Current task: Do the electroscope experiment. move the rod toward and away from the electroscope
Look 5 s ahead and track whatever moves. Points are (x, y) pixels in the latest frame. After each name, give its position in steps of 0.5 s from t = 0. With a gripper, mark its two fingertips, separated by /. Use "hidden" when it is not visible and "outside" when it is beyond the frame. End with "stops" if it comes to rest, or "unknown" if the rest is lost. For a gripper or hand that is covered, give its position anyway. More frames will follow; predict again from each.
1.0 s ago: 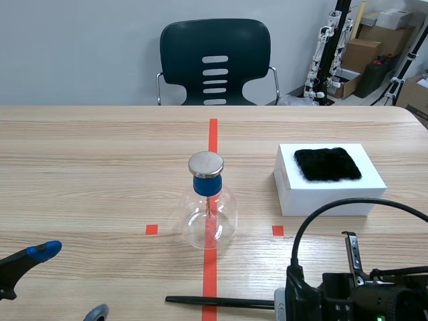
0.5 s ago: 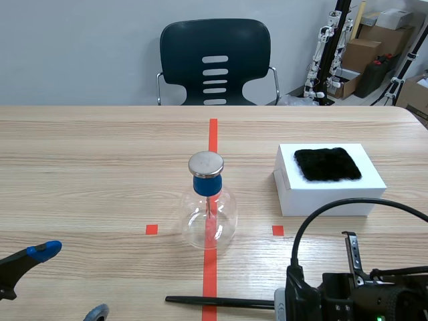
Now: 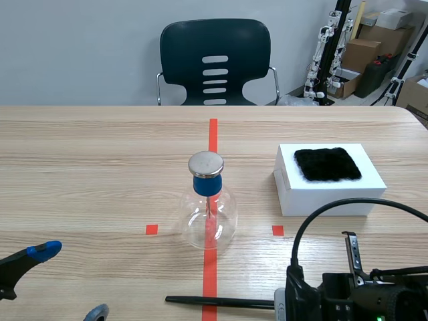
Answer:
black rod: (259, 304) (265, 304) (304, 267) (335, 213) (365, 135) (369, 82) (360, 42) (314, 77) (296, 104) (311, 85) (344, 53)
robot's right gripper: (317, 317)/(316, 308) (328, 317)/(327, 307) (381, 273)/(379, 262) outside outside outside outside (396, 60)/(397, 50) (375, 83)/(375, 73) (381, 75)/(382, 65) outside

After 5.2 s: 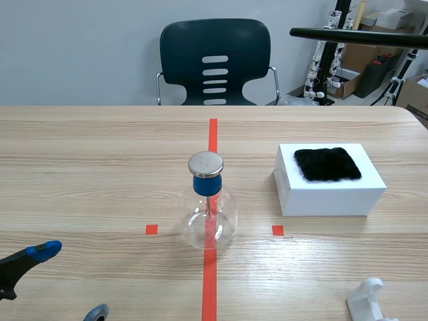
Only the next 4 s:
black rod: (362, 37) (370, 94) (375, 125) (375, 120) stops

